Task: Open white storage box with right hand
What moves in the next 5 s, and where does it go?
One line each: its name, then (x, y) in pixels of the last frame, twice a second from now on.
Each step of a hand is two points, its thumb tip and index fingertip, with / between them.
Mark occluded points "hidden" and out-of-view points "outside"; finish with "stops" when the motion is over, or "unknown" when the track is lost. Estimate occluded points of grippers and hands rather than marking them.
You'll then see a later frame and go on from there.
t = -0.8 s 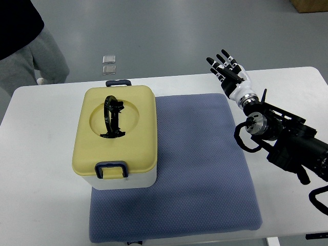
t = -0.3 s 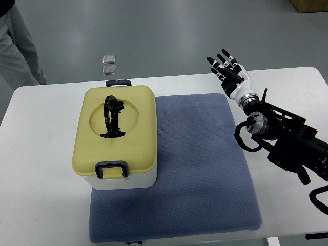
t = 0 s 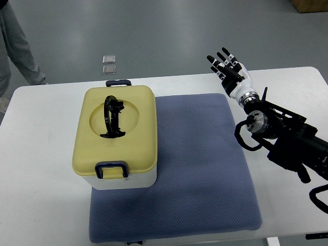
white and black five-fingered robot hand: (208, 57)/(223, 49) (208, 55)/(223, 46) (201, 45)/(216, 30) (165, 27)/(176, 5) (122, 44)/(107, 26) (115, 106)/(53, 93) (121, 113)/(71, 106) (128, 120)/(89, 119) (126, 121)/(97, 123) (123, 121)/(99, 124) (124, 121)/(111, 127)

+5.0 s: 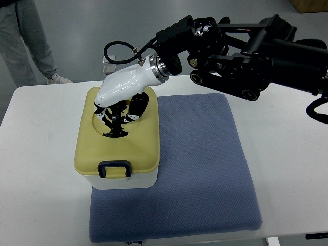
yellow box lid with black handle: (118, 129) (119, 117) (143, 94) (194, 79) (215, 104) (204, 127) (195, 133) stops
white and black five-fingered robot hand: (124, 121)/(111, 127) (125, 108)/(111, 113) (150, 84)/(135, 88) (202, 69)/(188, 70) (222, 95)/(210, 96) (210, 119)/(198, 120) (200, 128)/(181, 121) (202, 111)/(179, 88) (208, 60)/(207, 28) (221, 48)/(232, 24) (232, 58)/(245, 46)

